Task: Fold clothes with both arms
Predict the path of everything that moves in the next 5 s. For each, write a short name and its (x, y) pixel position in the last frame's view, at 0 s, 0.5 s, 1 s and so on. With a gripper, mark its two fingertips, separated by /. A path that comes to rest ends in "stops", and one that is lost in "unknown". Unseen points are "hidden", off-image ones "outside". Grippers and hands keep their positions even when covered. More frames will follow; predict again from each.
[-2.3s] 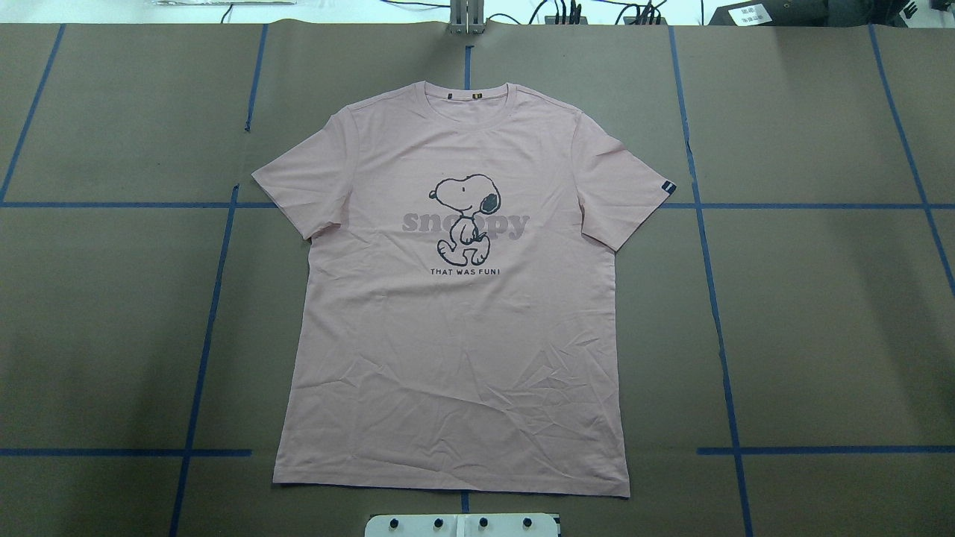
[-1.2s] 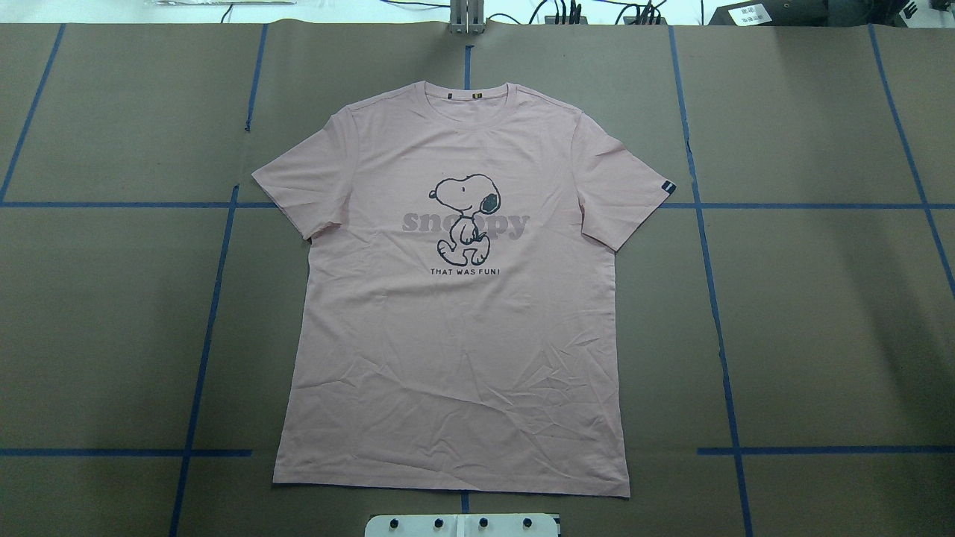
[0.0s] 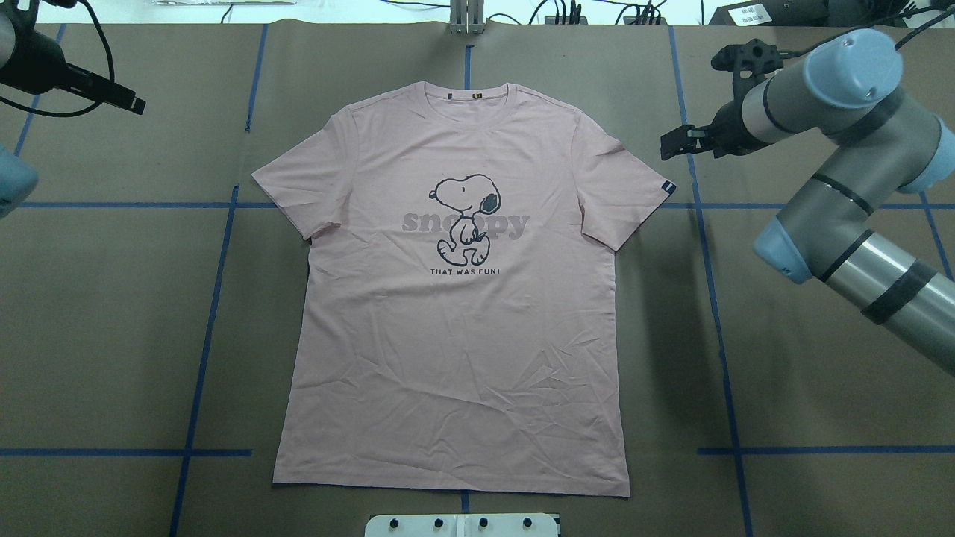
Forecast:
robot's left gripper: (96, 93)/(143, 110) (106, 96)/(154, 111) (107, 97)/(155, 112) (105, 98)/(153, 114) (105, 99)/(153, 114) (105, 100)/(152, 115) (104, 99)/(151, 115) (104, 99)/(152, 114) (147, 119)/(196, 126) (222, 172)/(271, 170) (239, 183)/(285, 182)
robot's right gripper: (665, 154)/(713, 152) (654, 188)/(701, 186) (647, 189)/(693, 186) (648, 187)/(677, 185) (650, 178)/(651, 178) (609, 157)/(610, 157) (534, 137)/(535, 137) (511, 137)/(513, 137) (482, 154)/(524, 157) (542, 170)/(598, 175) (577, 171)/(635, 172)

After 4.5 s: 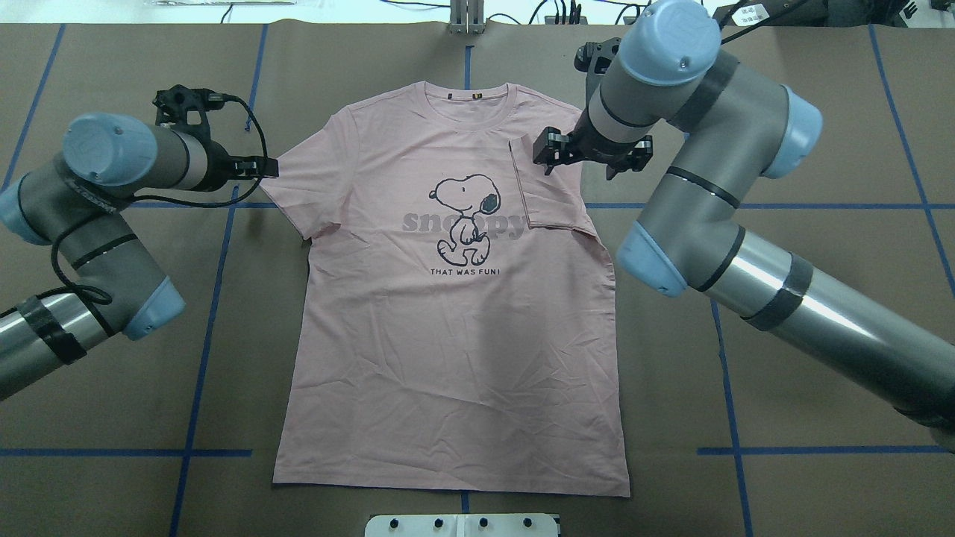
robot's left gripper: (224, 173)/(273, 171) (239, 183)/(285, 182) (249, 183)/(283, 182) (266, 180)/(279, 180) (294, 172)/(294, 172) (382, 160)/(383, 160) (402, 164)/(410, 162) (391, 169)/(440, 155) (332, 223)/(387, 211) (279, 254)/(335, 244) (274, 257)/(330, 249)
robot's right gripper: (545, 170)/(602, 174) (577, 171)/(635, 172) (579, 170)/(637, 171) (585, 174)/(643, 175) (591, 177)/(648, 178) (594, 178)/(651, 180) (593, 188)/(651, 189) (589, 198)/(647, 200) (579, 306)/(639, 314) (573, 435)/(633, 446) (586, 462)/(646, 472)

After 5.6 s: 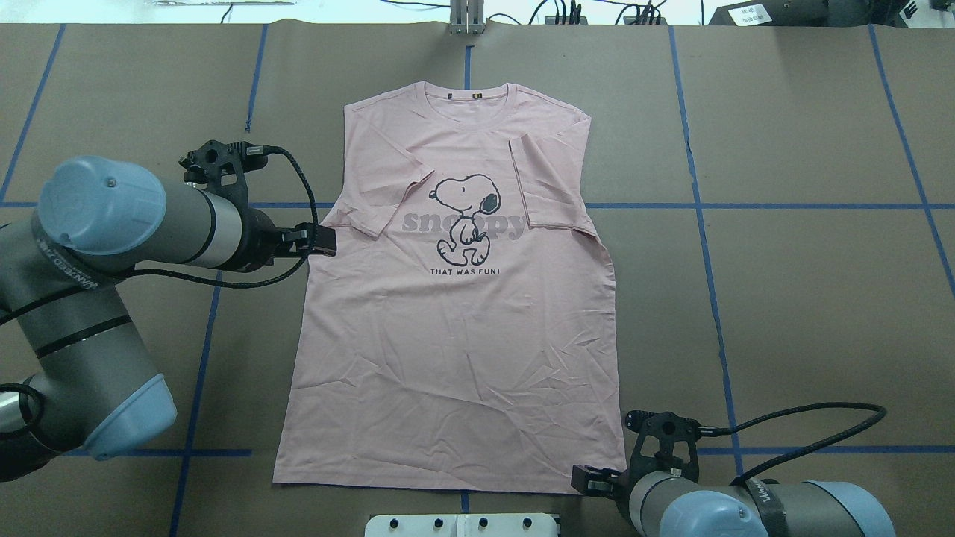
robot's left gripper: (276, 256)/(333, 248) (277, 256)/(333, 248) (277, 257)/(333, 249) (262, 301)/(318, 292) (267, 425)/(324, 408) (269, 449)/(326, 432) (264, 456)/(321, 440) (268, 465)/(322, 451) (285, 464)/(305, 459) (295, 462)/(296, 462) (287, 467)/(288, 466)
robot's right gripper: (588, 473)/(648, 483) (596, 478)/(637, 484) (616, 482)/(617, 483) (614, 470)/(615, 470) (611, 469)/(612, 469) (609, 469)/(611, 469) (607, 469)/(608, 469) (608, 469)/(609, 469) (609, 469)/(610, 470) (609, 470)/(610, 470) (618, 489)/(619, 489)

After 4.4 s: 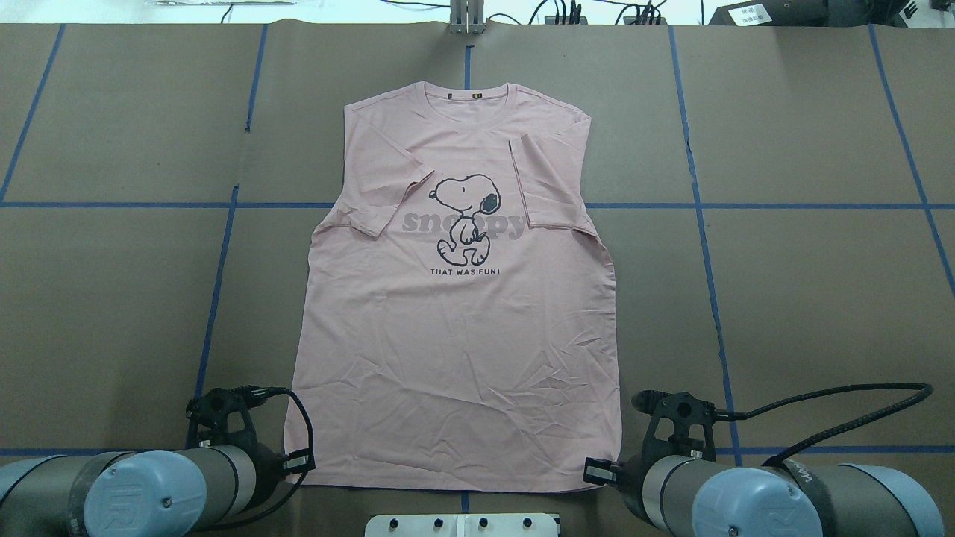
pink Snoopy T-shirt: (460, 298) (460, 305) (469, 332) (476, 356) (476, 352) (475, 310) (476, 266) (476, 250) (475, 244) stops
robot's left gripper: (295, 462)/(296, 462) (287, 466)/(288, 466) (283, 487)/(284, 487) outside (290, 487)/(291, 487) (290, 337)/(291, 336) (317, 232)/(318, 232) (320, 170)/(321, 170) (322, 160)/(323, 160) (329, 159)/(330, 158) (339, 154)/(340, 154)
robot's right gripper: (609, 470)/(610, 470) (614, 480)/(615, 481) outside outside (653, 436)/(654, 436) (640, 305)/(642, 305) (618, 219)/(619, 219) (630, 170)/(631, 171) (622, 155)/(623, 155) (620, 146)/(620, 147) (611, 140)/(612, 140)

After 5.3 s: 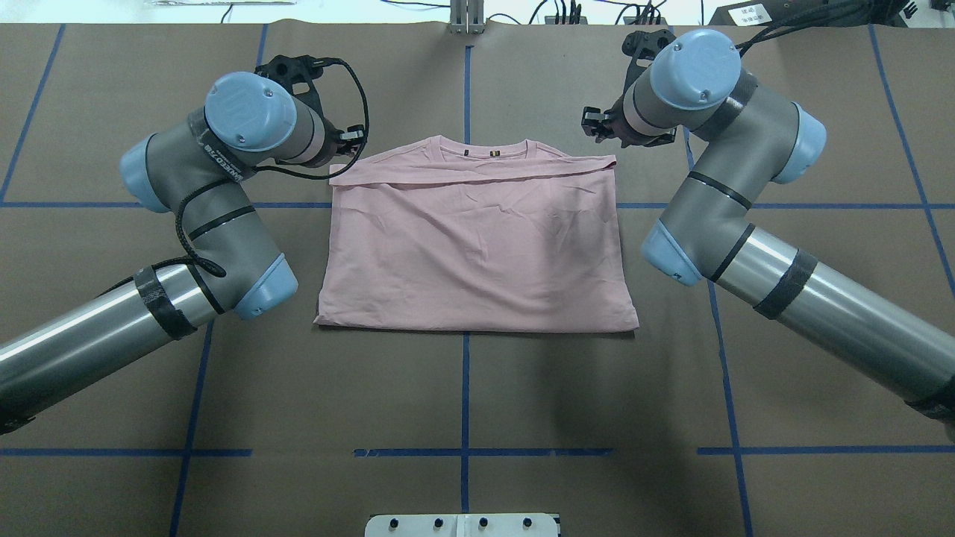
pink Snoopy T-shirt: (476, 242) (476, 242) (476, 242) (476, 242) (476, 242) (486, 254) (524, 314) (545, 355) (552, 374) stops
robot's left gripper: (330, 155)/(351, 151) (316, 157)/(367, 145) (320, 158)/(372, 144) (328, 166)/(380, 151) (328, 169)/(380, 154) (329, 169)/(381, 154) (335, 171)/(389, 155) (352, 196)/(407, 182) (361, 276)/(417, 259) (351, 360)/(405, 338) (352, 381)/(403, 359)
robot's right gripper: (600, 139)/(620, 143) (595, 174)/(646, 186) (600, 275)/(653, 288) (605, 311)/(656, 321) (623, 322)/(635, 324) (634, 342)/(635, 342) (659, 450)/(660, 450) outside (603, 507)/(658, 515) (590, 429)/(651, 444) (590, 411)/(650, 427)

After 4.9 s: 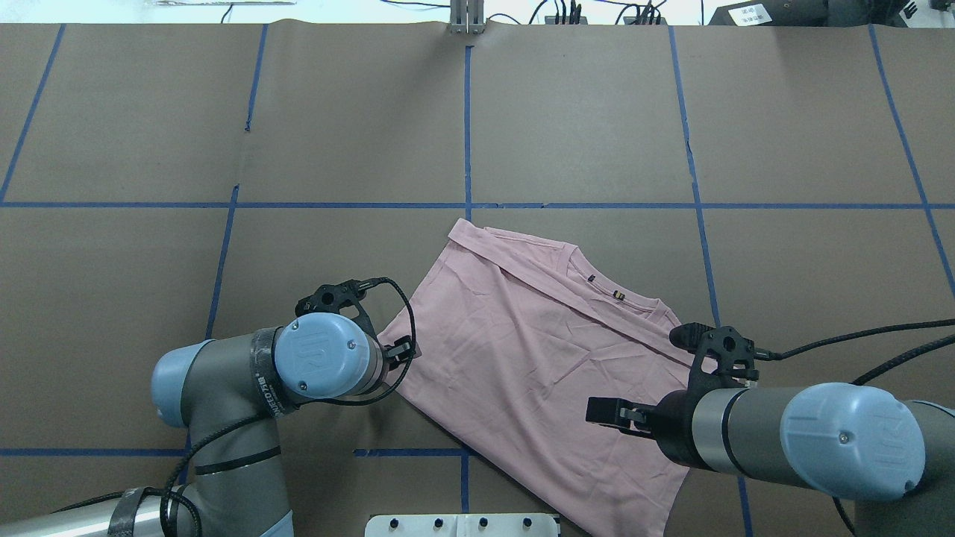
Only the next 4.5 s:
pink Snoopy T-shirt: (552, 374) (552, 374) (550, 374) (545, 370) (524, 350) (498, 313) (482, 283) (471, 259) stops
robot's left gripper: (351, 380)/(403, 359) (354, 377)/(398, 358) (360, 367)/(390, 354) (375, 344)/(376, 344) (364, 273)/(365, 273) (370, 193)/(371, 193) (401, 145)/(402, 144) (395, 125)/(396, 125) (384, 111)/(395, 108) (354, 135)/(400, 119)
robot's right gripper: (590, 412)/(650, 428) (589, 409)/(649, 425) (590, 409)/(650, 425) (591, 409)/(651, 425) (590, 409)/(650, 425) (591, 407)/(651, 423) (590, 400)/(650, 417) (591, 396)/(650, 413) (588, 387)/(647, 404) (586, 377)/(644, 394)

